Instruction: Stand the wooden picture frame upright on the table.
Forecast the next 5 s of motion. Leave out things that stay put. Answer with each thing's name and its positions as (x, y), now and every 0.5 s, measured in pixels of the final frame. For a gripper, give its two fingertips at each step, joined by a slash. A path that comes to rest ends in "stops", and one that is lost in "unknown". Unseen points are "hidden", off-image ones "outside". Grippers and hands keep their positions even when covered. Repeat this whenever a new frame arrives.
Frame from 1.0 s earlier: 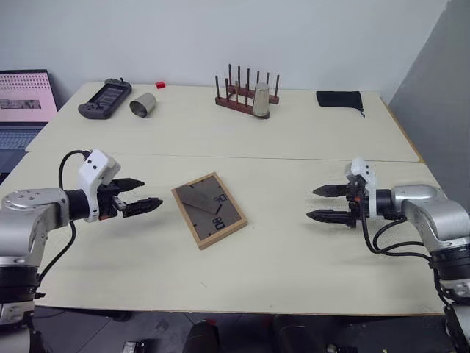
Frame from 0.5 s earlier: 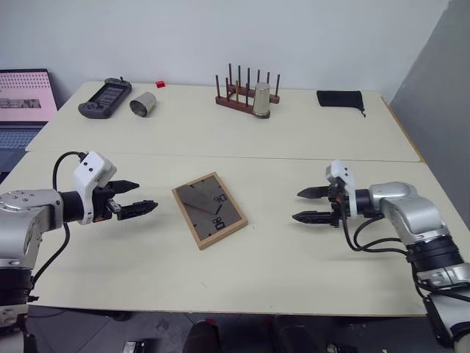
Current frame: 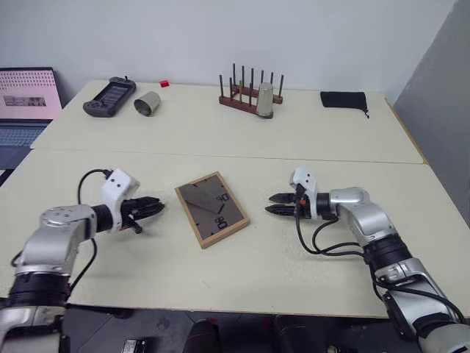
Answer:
wooden picture frame: (209, 209) (220, 203) (243, 206) (262, 213) (264, 215) (262, 215) (257, 215) (240, 209) (243, 195) (245, 183) (247, 183)
left gripper: (159, 200)/(165, 206) (190, 196)/(191, 199) (218, 202)/(218, 204) (233, 214)/(234, 216) (230, 221)/(231, 223) (231, 230)/(233, 231) (239, 224)/(244, 219) (242, 229)/(245, 224) (243, 216)/(247, 213) (245, 205)/(250, 204) (246, 205)/(250, 204)
right gripper: (269, 199)/(265, 209) (253, 213)/(252, 216) (267, 224)/(267, 226) (289, 225)/(289, 227) (296, 215)/(296, 217) (296, 205)/(295, 207) (281, 215)/(281, 217) (267, 215)/(267, 217) (272, 189)/(269, 194) (267, 165)/(258, 177) (251, 171)/(235, 189)

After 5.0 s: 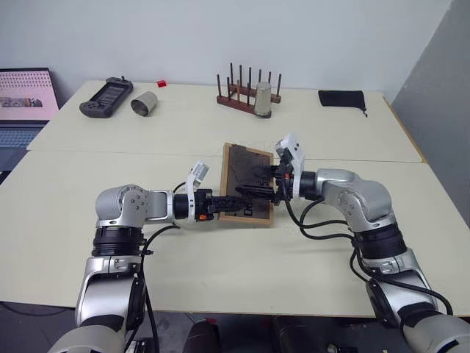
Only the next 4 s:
wooden picture frame: (247, 183) (250, 187) (244, 187) (248, 195) (252, 196) (254, 166) (256, 163) (257, 173) (262, 173)
left gripper: (246, 205)/(250, 204) (246, 206)/(250, 204) (237, 207)/(242, 203) (242, 214)/(246, 210) (245, 218)/(250, 213) (219, 194)/(224, 191) (197, 190)/(215, 199) (194, 193)/(215, 206) (193, 187)/(213, 200)
right gripper: (251, 171)/(235, 189) (258, 176)/(251, 196) (312, 165)/(302, 198) (267, 193)/(264, 163) (267, 190)/(265, 179) (269, 171)/(265, 180) (265, 178)/(261, 183) (264, 192)/(259, 195) (295, 194)/(286, 212)

